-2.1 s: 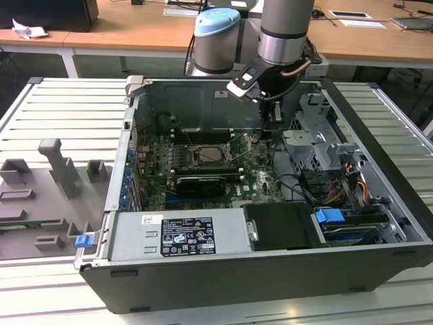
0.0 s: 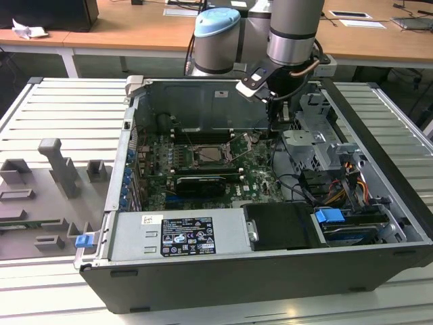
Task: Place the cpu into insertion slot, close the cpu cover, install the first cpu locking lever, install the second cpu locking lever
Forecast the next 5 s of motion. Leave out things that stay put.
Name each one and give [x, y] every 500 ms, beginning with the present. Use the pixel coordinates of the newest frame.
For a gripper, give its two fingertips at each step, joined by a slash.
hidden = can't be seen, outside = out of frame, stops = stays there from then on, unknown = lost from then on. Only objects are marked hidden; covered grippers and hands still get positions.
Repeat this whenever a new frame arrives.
metal CPU socket cover: [239, 147] [239, 147] [238, 147] [238, 146] [235, 145] [232, 144] [230, 144] stops
gripper: [272, 139]/[272, 139] [264, 141]/[264, 141] [258, 143]/[258, 143] [256, 143]/[256, 143] [250, 143]/[250, 142] [245, 143]/[245, 142] [243, 143]/[243, 143] [241, 143]/[241, 143] stops

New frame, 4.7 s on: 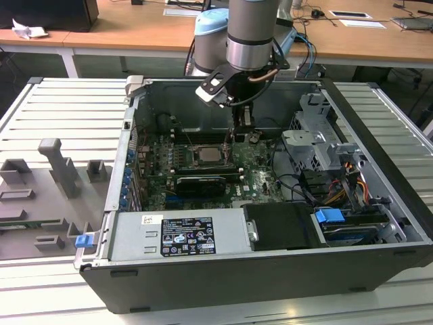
metal CPU socket cover: [228, 143] [228, 143] [227, 143] [227, 143] [226, 143] [226, 143] [225, 143] [225, 143] [216, 150] [210, 155] [210, 155]

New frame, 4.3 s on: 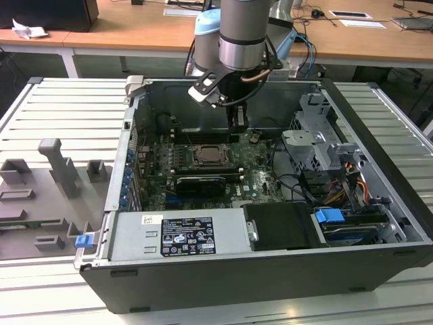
gripper: [233, 143]/[233, 143] [232, 143]/[232, 143] [232, 143]/[232, 143] [231, 143]/[231, 143] [229, 143]/[229, 143] [224, 143]/[224, 143] [216, 143]/[216, 143] [211, 143]/[211, 143] [207, 143]/[207, 143] [206, 142]/[206, 142] [206, 138]/[206, 138]

